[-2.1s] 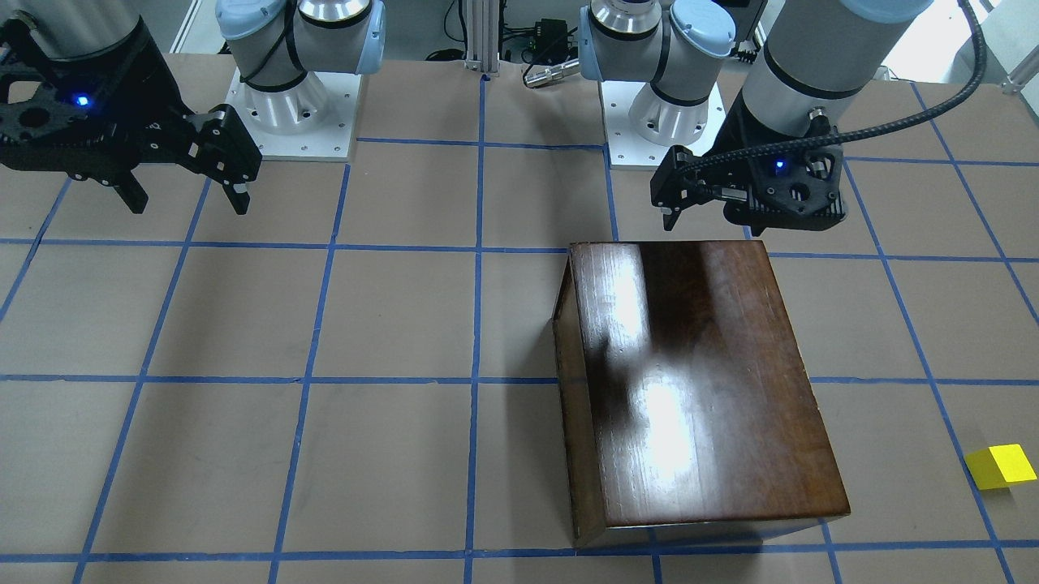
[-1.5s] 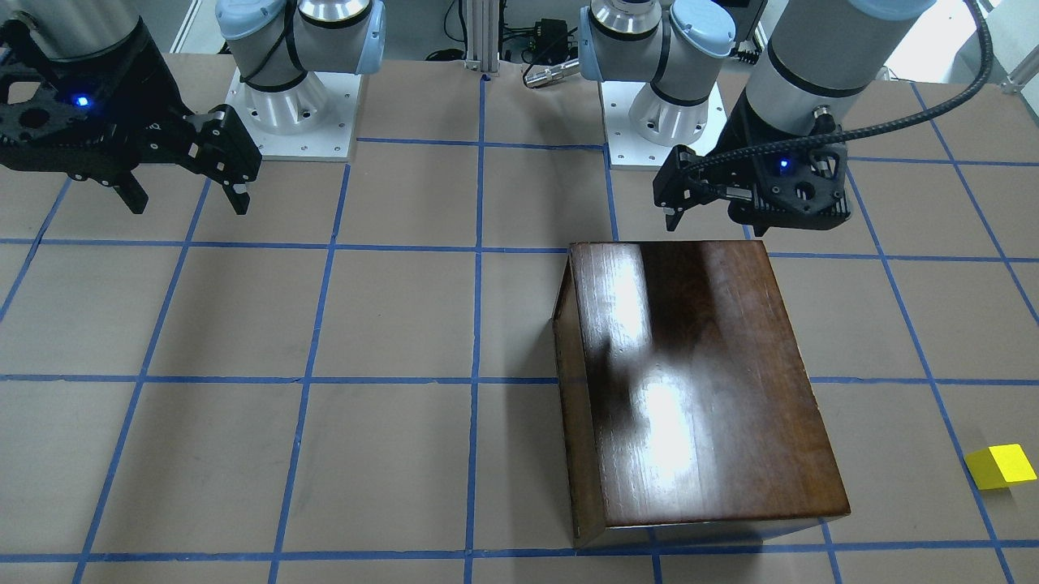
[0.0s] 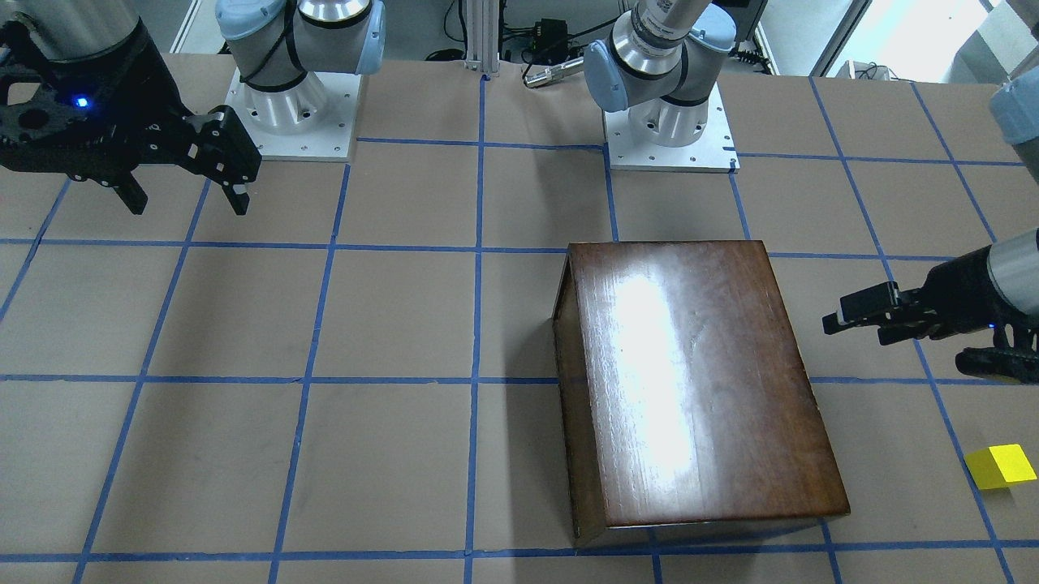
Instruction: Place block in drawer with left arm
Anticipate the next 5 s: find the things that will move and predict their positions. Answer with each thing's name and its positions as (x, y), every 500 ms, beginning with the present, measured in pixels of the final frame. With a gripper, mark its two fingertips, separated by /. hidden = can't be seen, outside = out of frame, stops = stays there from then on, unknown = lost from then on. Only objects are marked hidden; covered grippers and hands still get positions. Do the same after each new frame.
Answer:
light wooden drawer with dark front: hidden hidden hidden hidden hidden hidden hidden (705, 388) (720, 388) (735, 388) (756, 388)
robot's left gripper: (874, 337)/(823, 326) (854, 353)/(807, 340) (836, 363)/(789, 352) (825, 363)/(781, 355) (820, 368)/(777, 360) (821, 372)/(777, 364) (824, 374)/(780, 365) (832, 380)/(787, 371) (848, 385)/(803, 376) (867, 384)/(822, 376) (894, 383)/(849, 377)

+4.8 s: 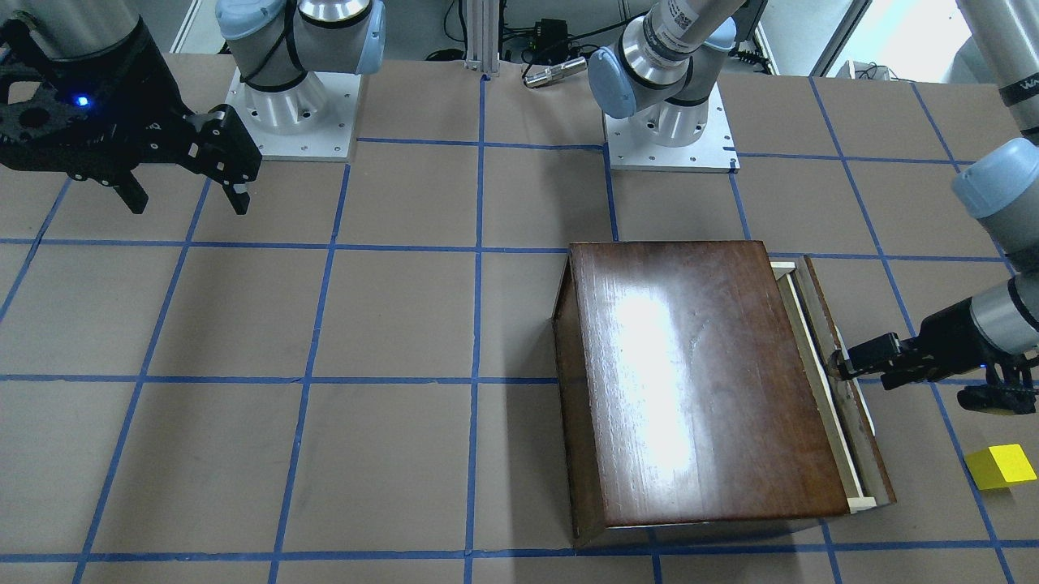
light wooden drawer with dark front: (744, 388) (770, 388) (783, 388) stops
robot's left gripper: (878, 384)/(834, 377) (908, 381)/(864, 377) (919, 379)/(877, 376) (926, 379)/(884, 376) (951, 369)/(907, 366) (1014, 377)/(960, 371) outside/(1002, 402) outside/(1013, 417) outside/(1025, 434) outside/(1012, 437) (1029, 494)/(991, 435)

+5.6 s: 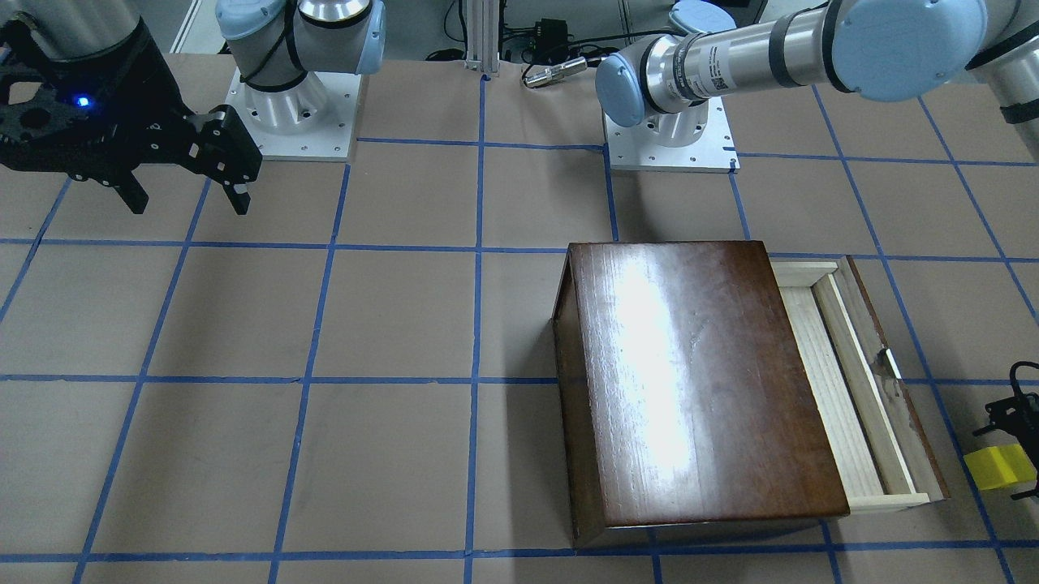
yellow block: (1000, 467) (998, 468) (996, 468) (1002, 459) (1017, 438) (1032, 418) (964, 382) (900, 355) (865, 356) (851, 359) (840, 362)
robot's left gripper: (1015, 494)/(980, 436) (1008, 495)/(975, 439) (995, 489)/(976, 456) (996, 490)/(977, 456) (1017, 485)/(997, 450) outside/(1018, 406) (983, 401)/(965, 359) (893, 383)/(880, 343) (860, 382)/(849, 343) (849, 388)/(839, 350) (837, 385)/(827, 348)

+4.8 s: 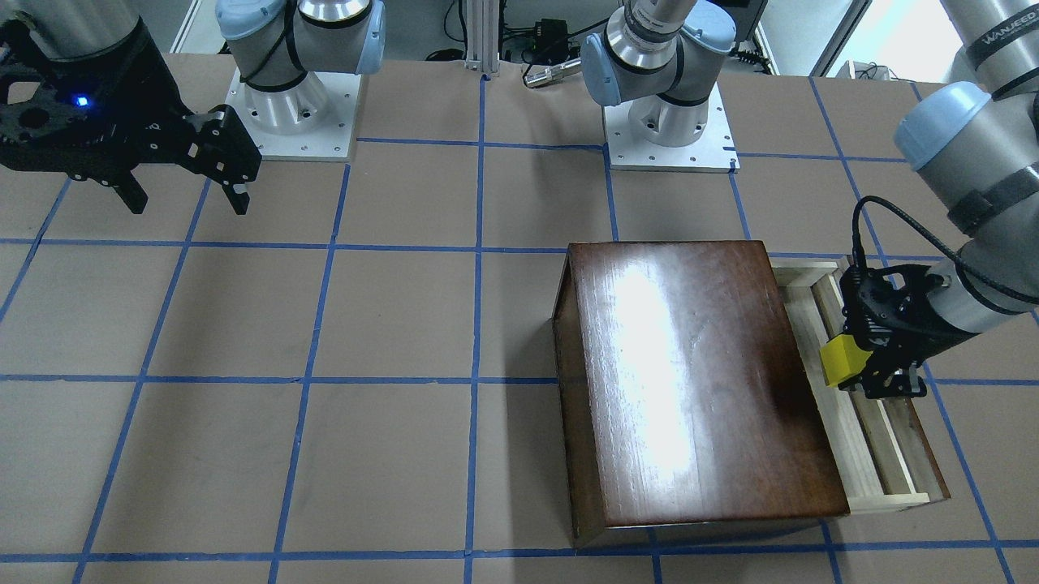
yellow block: (844, 360) (835, 364) (829, 368) (829, 373) stops
robot's left gripper: (842, 386)/(832, 348) (835, 387)/(826, 350) (820, 396)/(809, 358) (829, 402)/(814, 355) (865, 381)/(837, 319) (833, 332)/(789, 267) (762, 286)/(705, 229) (762, 270)/(689, 228) (789, 254)/(707, 235) (784, 246)/(701, 235) (778, 241)/(696, 232)

